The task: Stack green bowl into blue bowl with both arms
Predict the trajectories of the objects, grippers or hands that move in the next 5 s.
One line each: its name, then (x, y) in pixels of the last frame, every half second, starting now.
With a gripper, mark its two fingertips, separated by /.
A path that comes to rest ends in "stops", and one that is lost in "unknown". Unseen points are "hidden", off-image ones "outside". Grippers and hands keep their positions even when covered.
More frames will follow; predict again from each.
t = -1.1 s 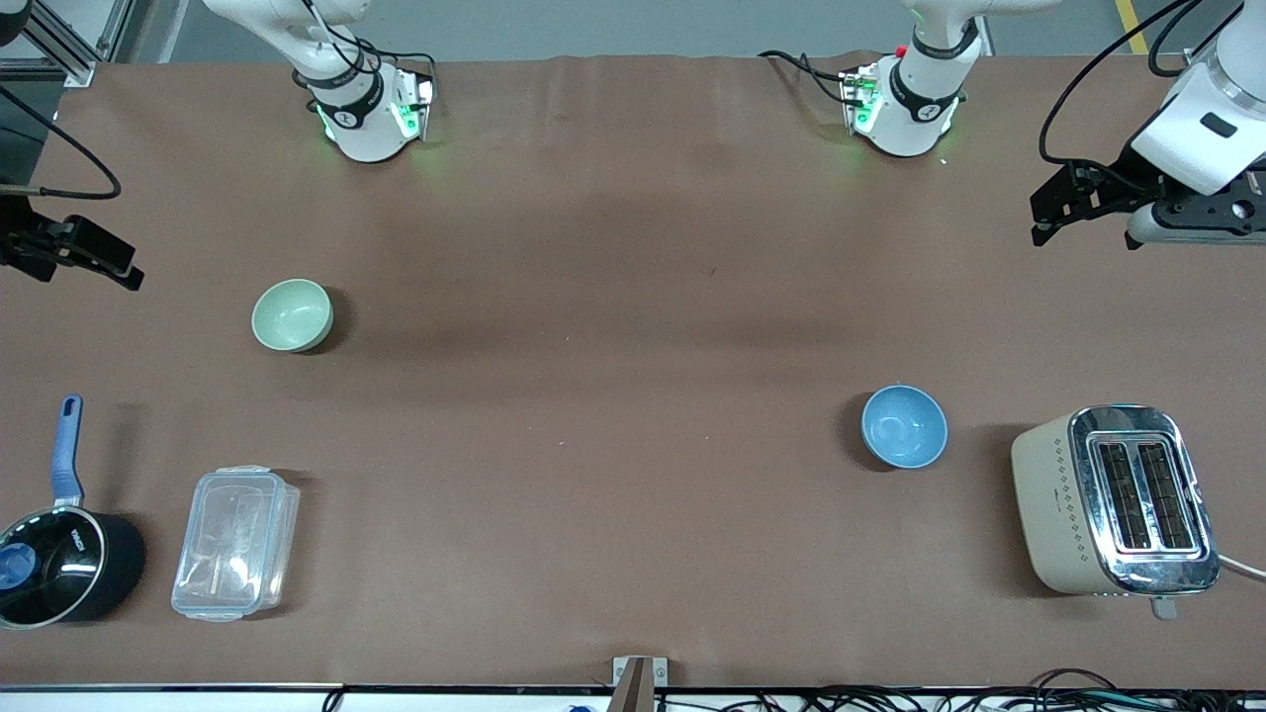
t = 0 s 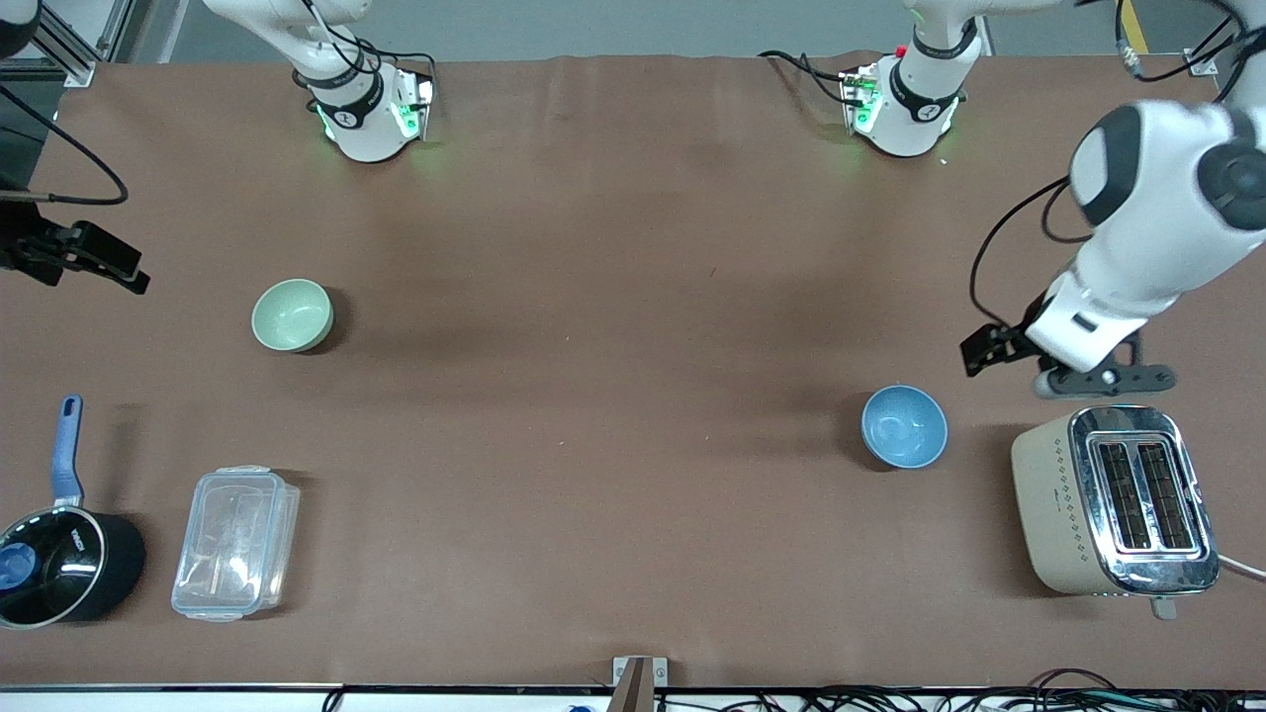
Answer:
green bowl: (293, 316) (293, 316) (293, 316) (293, 316) (293, 316) (293, 316) (293, 318) (293, 325) (268, 315) (233, 316) (328, 313)
blue bowl: (904, 427) (904, 427) (904, 427) (897, 429) (885, 431) (858, 428) (702, 378) (619, 346) (604, 343) stops
robot's left gripper: (970, 371)/(1038, 369) (929, 416)/(986, 411) (918, 425)/(963, 422) (936, 427)/(966, 425) (941, 431)/(944, 431) (903, 434)/(906, 434) (738, 377)/(741, 376) (656, 340)/(658, 340) (639, 339)/(642, 338) (633, 347)/(648, 345) (650, 394)/(701, 381)
robot's right gripper: (62, 279)/(141, 286) (100, 304)/(168, 307) (171, 325)/(230, 327) (192, 328)/(245, 329) (227, 332)/(276, 333) (241, 328)/(289, 328) (253, 331)/(283, 331) (262, 332)/(266, 332) (230, 319)/(233, 319) (190, 322)/(193, 322) (284, 320)/(288, 320)

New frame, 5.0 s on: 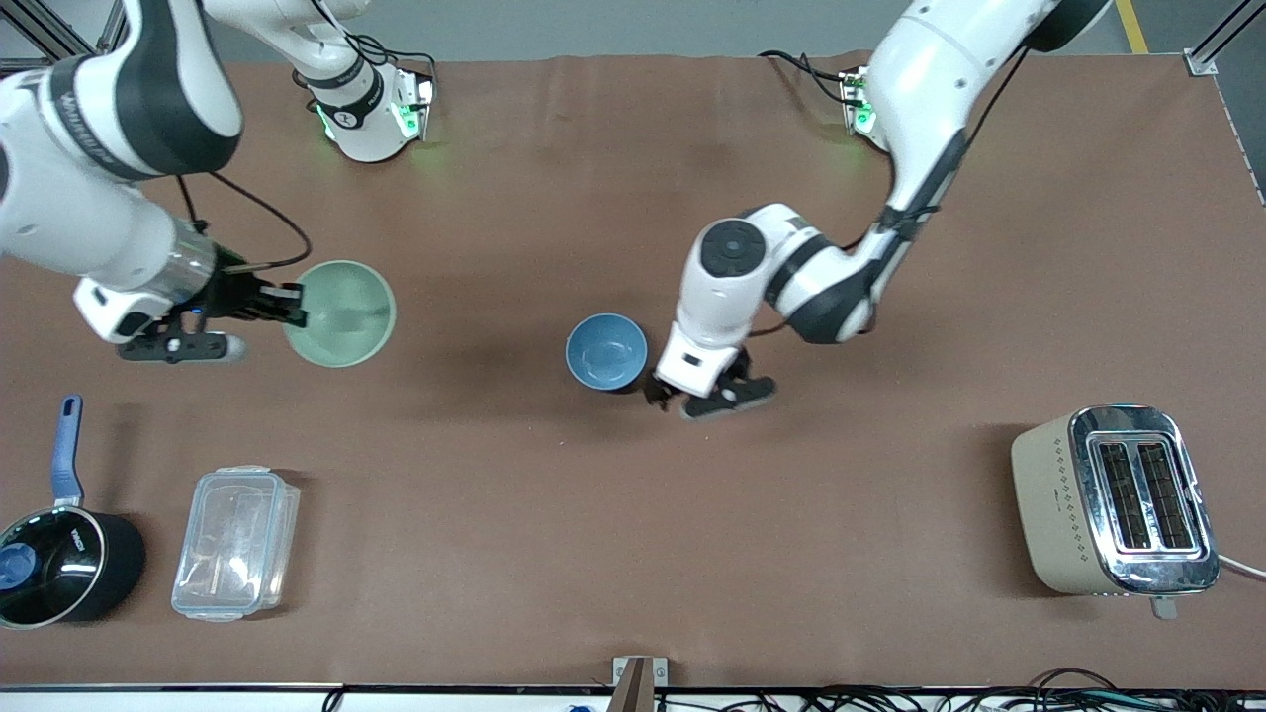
green bowl: (338, 312) (511, 325) (564, 334) (613, 342) (611, 344) stops
robot's left gripper: (661, 404)/(714, 389) (830, 455)/(895, 433) (953, 401)/(1031, 384) (1030, 322)/(1114, 312) (1062, 277)/(1151, 273) (1089, 246)/(1179, 243) (1052, 219)/(1137, 221) stops
robot's right gripper: (298, 320)/(301, 320) (474, 335)/(477, 335) (558, 346)/(562, 345) (574, 355)/(578, 355) (573, 356)/(576, 356) (569, 360)/(576, 359) (535, 368)/(576, 360) (380, 363)/(444, 355) (177, 369)/(250, 369) (53, 306)/(129, 309) outside/(77, 242)

